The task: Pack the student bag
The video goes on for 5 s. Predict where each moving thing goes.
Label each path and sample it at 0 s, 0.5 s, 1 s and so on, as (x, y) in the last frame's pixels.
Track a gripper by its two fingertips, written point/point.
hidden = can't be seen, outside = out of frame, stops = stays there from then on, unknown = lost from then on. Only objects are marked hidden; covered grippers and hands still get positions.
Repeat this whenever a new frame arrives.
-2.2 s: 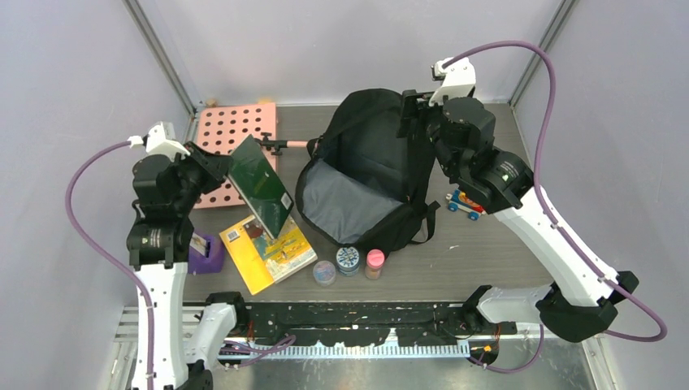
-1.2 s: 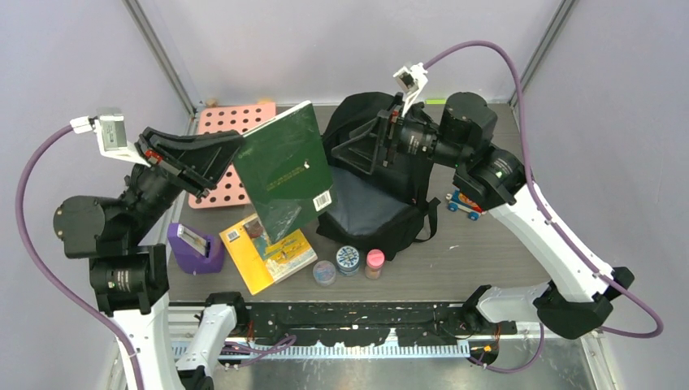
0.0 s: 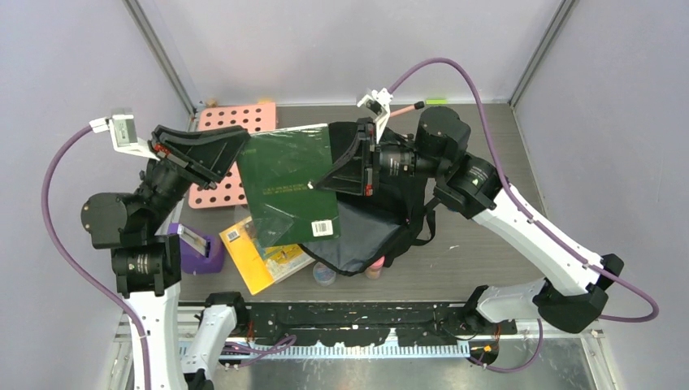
dark green book: (289, 185) (337, 182) (355, 183) (355, 192) hidden hidden hidden hidden hidden hidden hidden
robot's left gripper: (243, 124)/(247, 127) (228, 158)/(255, 151) (232, 198)/(260, 184) (240, 223)/(266, 209) (244, 232)/(269, 218) (248, 237)/(272, 222) (248, 240)/(271, 223) (244, 247)/(266, 227) (252, 260)/(270, 240) (254, 252)/(261, 244) (246, 258)/(254, 246)
robot's right gripper: (318, 181)/(318, 179) (358, 185)/(360, 181) (383, 181)/(386, 176) (375, 190)/(378, 185) (375, 199)/(377, 194) (364, 199)/(370, 184) (358, 203)/(369, 182) (341, 226)/(355, 201) (299, 248)/(314, 222) (266, 232)/(285, 211) (261, 210)/(282, 194)

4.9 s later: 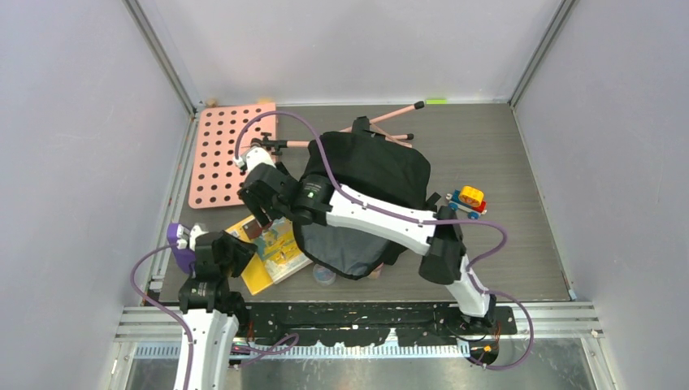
Brideshead Revisited paperback: (279, 241) (279, 244) (278, 247) (277, 253) (276, 248) (272, 240) (265, 228) (258, 215) (259, 199) (268, 182) (266, 183)
robot's left gripper: (246, 257)/(254, 246) (248, 261)/(260, 241) (252, 260)/(264, 239) (255, 263)/(264, 247) (258, 252)/(261, 247) (262, 244)/(266, 236) (259, 241)/(262, 236) (237, 223)/(242, 220) (240, 193)/(246, 194) (248, 175)/(253, 181) (250, 184)/(254, 194)
robot's right gripper: (261, 212)/(282, 195) (268, 211)/(289, 199) (272, 222)/(288, 215) (268, 227)/(278, 223) (269, 225)/(279, 221) (270, 222)/(280, 218) (266, 222)/(279, 217) (251, 197)/(278, 183) (272, 195)/(297, 172) (295, 202)/(316, 179) (287, 221)/(293, 188)

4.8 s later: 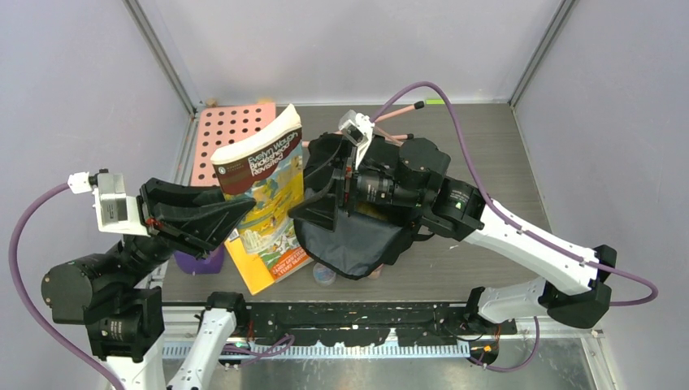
Brideshead Revisited paperback: (264, 181) (271, 186) (281, 188) (310, 197) (339, 203) (356, 201) (368, 201) (368, 201) hidden hidden (367, 198)
robot's left gripper: (249, 183)/(253, 192) (253, 188)/(256, 198) (260, 180)/(263, 189) (251, 164)/(274, 172) (267, 225)/(288, 217) (285, 227)/(302, 219) (304, 223)/(310, 220) (307, 222)/(309, 221) (305, 221)/(308, 220) (293, 224)/(305, 219) (270, 226)/(294, 218)
robot's right gripper: (289, 213)/(301, 184) (286, 225)/(286, 186) (289, 212)/(288, 200) (316, 206)/(320, 198) (354, 221)/(359, 212) (372, 202)/(377, 193) (377, 211)/(382, 203) (372, 210)/(377, 202) (366, 208)/(380, 186) (354, 219)/(371, 191) (333, 247)/(349, 215)

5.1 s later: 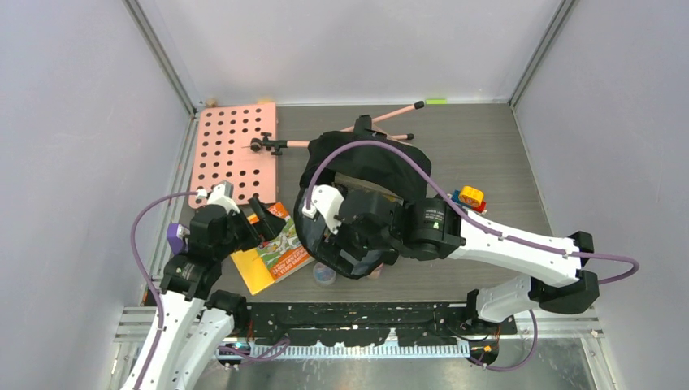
orange Treehouse book: (278, 241) (278, 241) (278, 241) (278, 241) (278, 241) (277, 244) (276, 246) (274, 243) (258, 205) (258, 193) (263, 192)
robot's left gripper: (258, 231)/(284, 221) (241, 252)/(266, 233) (246, 261)/(267, 240) (252, 260)/(269, 242) (259, 259)/(272, 244) (260, 261)/(268, 252) (260, 262)/(266, 255) (246, 255)/(263, 234) (242, 235)/(261, 219) (236, 227)/(257, 219) (263, 203)/(276, 207)
robot's right gripper: (327, 258)/(342, 225) (270, 238)/(294, 209) (256, 200)/(282, 184) (263, 219)/(286, 206) (263, 224)/(286, 212) (265, 225)/(280, 219) (264, 222)/(264, 222) (257, 219)/(257, 219) (247, 179)/(248, 179) (249, 158)/(249, 158) (261, 160)/(261, 159)

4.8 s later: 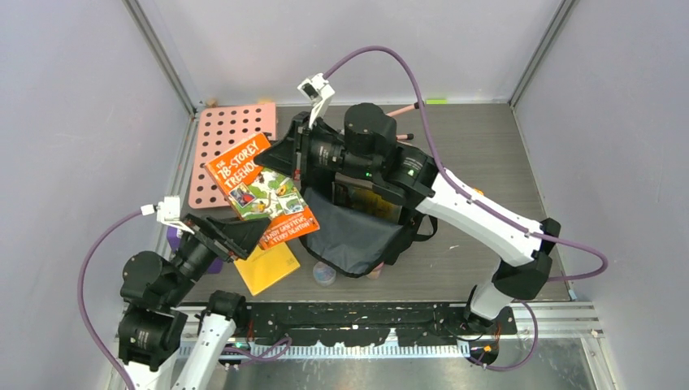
orange Treehouse book: (262, 191) (264, 193) (265, 195) (265, 196) (275, 194) (309, 193) (344, 200) (357, 206) (367, 203) stops
robot's left gripper: (250, 214)/(269, 215) (273, 204)/(276, 206) (269, 211)/(272, 215) (276, 210)/(278, 218) (277, 209)/(280, 217) (269, 197)/(288, 203) (280, 213)/(300, 207) (293, 214)/(310, 207) (305, 212)/(306, 212) (302, 214)/(303, 214) (301, 215)/(301, 215)
robot's right gripper: (256, 159)/(257, 159) (263, 160)/(266, 157) (289, 181)/(310, 157) (284, 221)/(288, 191) (282, 213)/(283, 205) (324, 205)/(329, 197) (368, 202)/(373, 193) (378, 201)/(383, 192) (376, 209)/(381, 201) (377, 201)/(382, 194) (383, 189)/(389, 181)

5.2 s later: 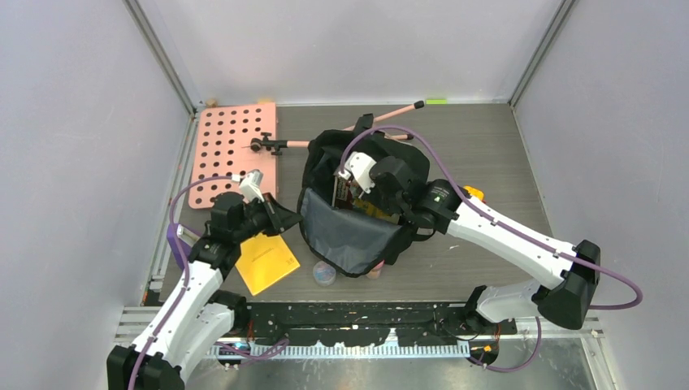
thin yellow book: (259, 254) (259, 254) (259, 254) (259, 254) (259, 254) (261, 253) (262, 251) (272, 241) (274, 240) (273, 242) (267, 251)
robot's left gripper: (300, 217)/(301, 217) (299, 219)/(299, 219) (297, 221)/(298, 221) (272, 221)/(295, 218) (246, 237)/(274, 224) (229, 264)/(253, 242) (235, 269)/(253, 246) (251, 253)/(262, 241) (251, 259)/(262, 242) (254, 261)/(264, 243) (248, 270)/(257, 255)
robot's right gripper: (378, 197)/(383, 190) (370, 207)/(378, 194) (364, 205)/(379, 184) (330, 246)/(344, 219) (277, 238)/(298, 215) (266, 235)/(287, 220) (278, 226)/(299, 217) (276, 226)/(298, 217) (279, 229)/(302, 220) (275, 234)/(297, 226) (274, 244)/(288, 237)

